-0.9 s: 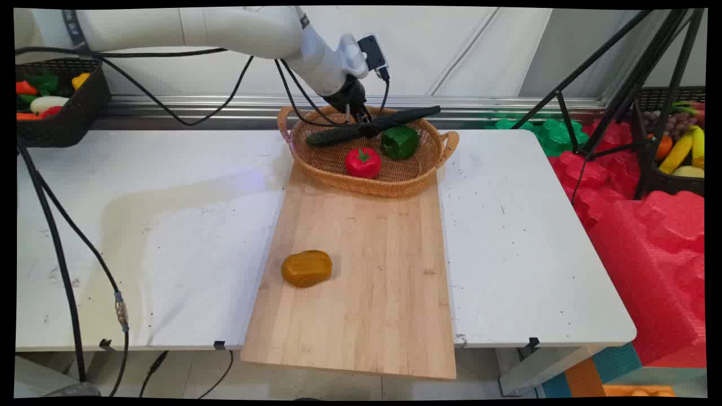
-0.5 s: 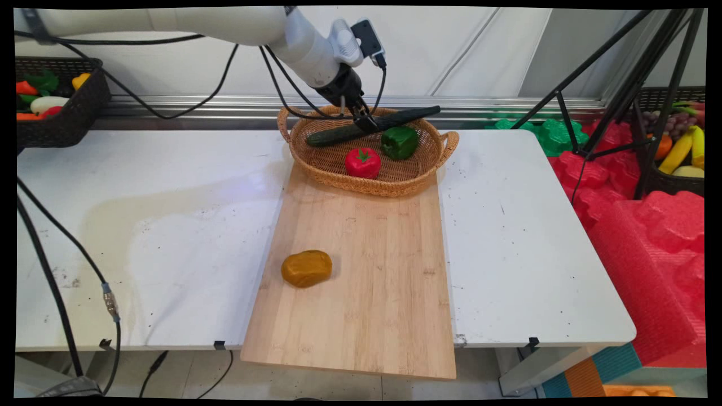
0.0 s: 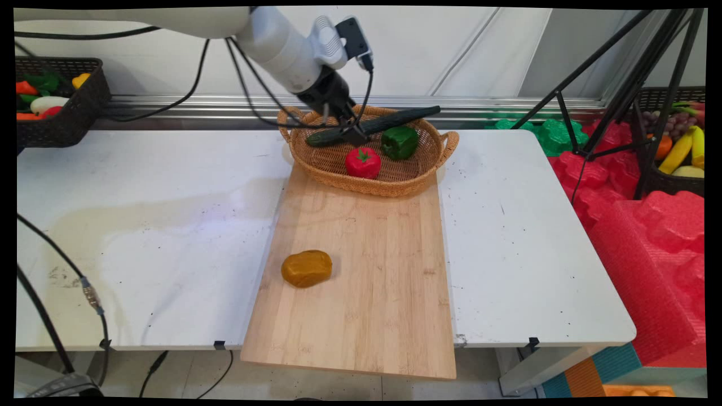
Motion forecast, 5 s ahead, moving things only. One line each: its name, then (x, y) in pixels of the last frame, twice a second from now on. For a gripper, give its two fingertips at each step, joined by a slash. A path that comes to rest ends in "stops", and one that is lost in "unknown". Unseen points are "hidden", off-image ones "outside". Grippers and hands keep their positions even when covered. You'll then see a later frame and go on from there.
brown potato: (307, 268) (307, 268) (307, 268) (307, 268) (307, 268) (308, 267) (317, 243) (333, 187) (349, 131) (330, 117) (322, 134)
black robot gripper: (361, 144)/(353, 117) (324, 190)/(320, 157) (310, 230)/(307, 195) (297, 269)/(296, 233) (301, 288)/(300, 249) (305, 291)/(305, 255) (313, 262)/(312, 233) (333, 205)/(329, 179) (352, 148)/(346, 124) (338, 133)/(332, 113) (330, 148)/(326, 127)

